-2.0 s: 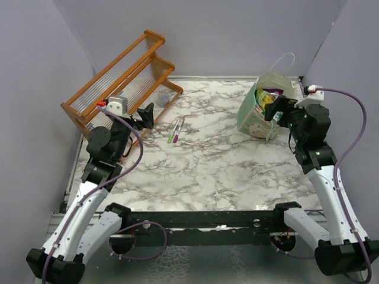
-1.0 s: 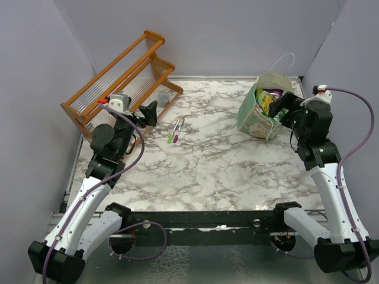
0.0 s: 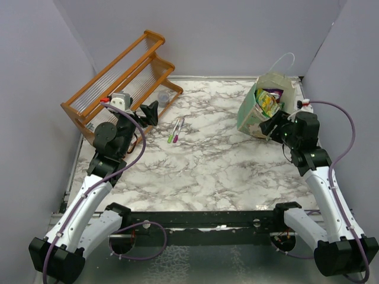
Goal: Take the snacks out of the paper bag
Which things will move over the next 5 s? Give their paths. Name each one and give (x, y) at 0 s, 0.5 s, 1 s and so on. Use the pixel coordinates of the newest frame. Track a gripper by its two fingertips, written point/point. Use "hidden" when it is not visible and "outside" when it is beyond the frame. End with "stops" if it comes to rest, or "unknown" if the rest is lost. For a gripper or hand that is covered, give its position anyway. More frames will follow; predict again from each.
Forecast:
green paper bag: (265, 107) (265, 107) (264, 109) (255, 122) (248, 133) (249, 135) (252, 137) (252, 137) (252, 137) (239, 133) (196, 131)
green snack packet: (266, 104) (266, 104) (262, 104) (253, 116) (248, 128) (251, 132) (258, 138) (258, 138) (258, 138) (243, 134) (202, 126)
purple Fox's candy packet: (273, 94) (273, 94) (273, 98) (263, 110) (256, 121) (254, 123) (252, 123) (252, 123) (252, 123) (249, 120) hidden
yellow-green Fox's candy packet: (264, 104) (264, 104) (260, 105) (250, 117) (245, 127) (248, 132) (252, 137) (252, 137) (252, 137) (249, 135) hidden
robot's left gripper: (133, 97)/(157, 100) (134, 97)/(157, 101) (134, 97)/(157, 101) (135, 98)/(158, 101) (137, 99)/(160, 102) (190, 92)/(204, 97) (245, 75)/(259, 81) (252, 86)/(261, 90) (259, 85)/(260, 86) (238, 81)/(239, 81) (199, 91)/(199, 91)
robot's right gripper: (262, 124)/(273, 129) (261, 125)/(263, 126) (252, 121)/(253, 121) (241, 130)/(241, 130) (245, 139)/(246, 139) (263, 141)/(265, 141) (274, 139)/(276, 139) (274, 139)/(276, 139) (274, 140)/(277, 140) (258, 140)/(260, 139) (240, 143)/(241, 142)

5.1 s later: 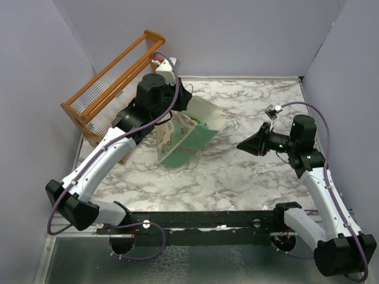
green paper bag: (187, 130) (172, 134) (169, 137) (167, 139) (166, 140) (164, 140) (162, 144) (162, 149) (166, 156) stops
green snack packet: (193, 124) hidden (170, 128) (169, 130) (169, 130) (168, 132) (169, 139) (168, 145) (172, 150) stops
yellow-green Fox's candy packet: hidden hidden hidden hidden hidden hidden hidden (164, 147) (168, 153) stops
small purple snack packet: hidden hidden hidden hidden hidden hidden hidden (173, 159) (174, 167) stops
robot's left gripper: (191, 94)/(191, 94) (167, 103)/(168, 103) (159, 109)/(159, 109) (155, 112)/(155, 113) (152, 114)/(152, 114) (145, 112)/(146, 112) (146, 102)/(147, 102) (169, 117)/(169, 117) (171, 127)/(171, 127) stops
robot's right gripper: (238, 146)/(239, 144) (214, 156)/(215, 154) (201, 115)/(213, 110) (203, 109)/(213, 108) (200, 115)/(203, 113) (202, 120)/(202, 120) (198, 149)/(198, 149) (201, 171)/(201, 171) (203, 179)/(203, 177) (201, 160)/(206, 151) (185, 169)/(186, 155)

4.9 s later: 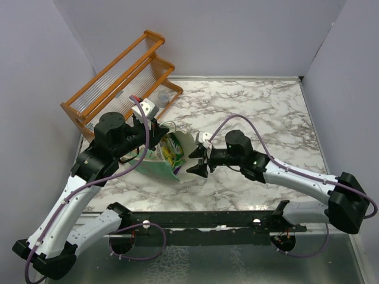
green snack packet: (172, 151) (171, 151) (170, 150) (169, 150) (170, 149) (172, 149) (173, 152) (190, 143) (208, 132) (226, 122) (213, 110)
robot's left gripper: (169, 128)/(169, 128) (168, 129)/(168, 129) (168, 129)/(168, 130) (168, 129)/(168, 130) (167, 131)/(168, 131) (165, 130)/(166, 130) (164, 129)/(165, 129) (156, 124)/(157, 124) (148, 118)/(148, 118) (146, 118)/(146, 118) (144, 118)/(145, 118)
robot's right gripper: (187, 170)/(189, 157) (181, 170)/(179, 158) (181, 167)/(178, 157) (178, 162)/(178, 161) (181, 156)/(181, 155) (182, 154)/(182, 153) (185, 160)/(185, 159) (182, 147)/(183, 146) (192, 122)/(193, 121) (244, 112)/(245, 111) (231, 107)/(231, 107)

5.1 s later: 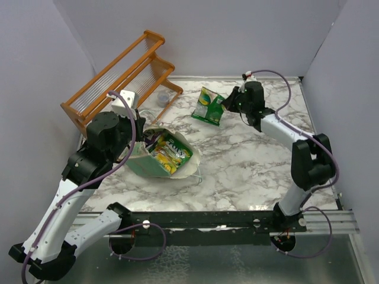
green snack packet: (209, 106) (228, 97) (237, 99) stops
purple Fox's candy packet: (152, 141) (155, 143) (157, 144) (159, 145) (160, 146) (161, 146) (160, 146) (160, 146) (161, 147) (172, 148) (185, 150)
yellow-green Fox's candy packet: (171, 154) (172, 155) (173, 157) (175, 158) (174, 159) (173, 159) (172, 159) (174, 161) (175, 161) (174, 160) (173, 159)
robot's left gripper: (144, 117)/(144, 117) (146, 120)/(147, 120) (150, 126)/(151, 126) (153, 126)/(153, 126) (155, 127)/(155, 127) (155, 127)/(155, 127) (154, 127)/(155, 127) (154, 127)/(155, 127) (154, 127)/(154, 127) (151, 125)/(151, 125) (148, 125)/(148, 125)
robot's right gripper: (224, 102)/(225, 102) (245, 102)/(245, 102) (248, 102)/(258, 106) (216, 132)/(225, 127) (187, 162)/(185, 145) (173, 159)/(169, 148) (167, 152)/(163, 140) (163, 146)/(160, 138) (161, 142)/(160, 141) (169, 145)/(169, 144) (195, 139)/(196, 138)

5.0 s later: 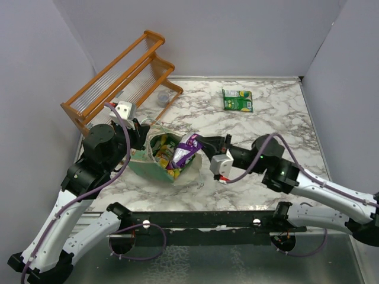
purple Fox's candy packet: (185, 150) (216, 117) (216, 120) (220, 121) (231, 126) (240, 126) (243, 126) stops
robot's right gripper: (195, 140)/(195, 138) (231, 110)/(232, 109) (230, 116)/(231, 116) (228, 125)/(229, 125) (244, 130)/(245, 130) (252, 130)/(253, 130) (252, 122)/(261, 124) (218, 137)/(225, 127) (189, 168)/(185, 152) (185, 170)/(178, 157) (186, 166)/(178, 155)

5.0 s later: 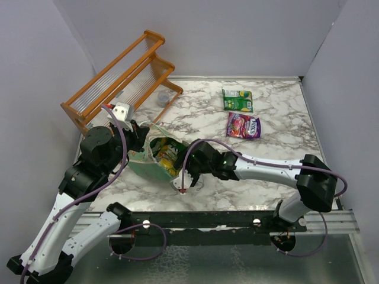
green paper bag: (162, 156) (162, 156) (162, 156) (162, 155) (163, 154) (163, 154) (164, 155) (164, 155) (168, 158) stops
yellow-green Fox's candy packet: (169, 156) (167, 155) (168, 153) (174, 150) (195, 138) (221, 133) (235, 142) (236, 145) (235, 146) (236, 149) (236, 150)
blue M&M's packet: hidden hidden hidden hidden (165, 153) (166, 153) (166, 153) (167, 153) (169, 155) (171, 157) (172, 157)
robot's left gripper: (148, 126)/(148, 126) (147, 127)/(148, 127) (147, 127)/(148, 127) (147, 127)/(147, 127) (147, 127)/(148, 127) (147, 126)/(148, 127) (147, 126)/(148, 126) (148, 129)/(149, 129) (165, 139)/(165, 139) (167, 148)/(168, 148) (165, 151)/(165, 151)
robot's right gripper: (186, 166)/(178, 155) (177, 159)/(172, 152) (175, 152)/(174, 151) (177, 146)/(177, 144) (203, 134)/(204, 131) (241, 121)/(243, 120) (250, 144)/(251, 143) (245, 148)/(252, 142) (232, 142)/(248, 129) (213, 164)/(218, 146) (186, 181)/(184, 170)

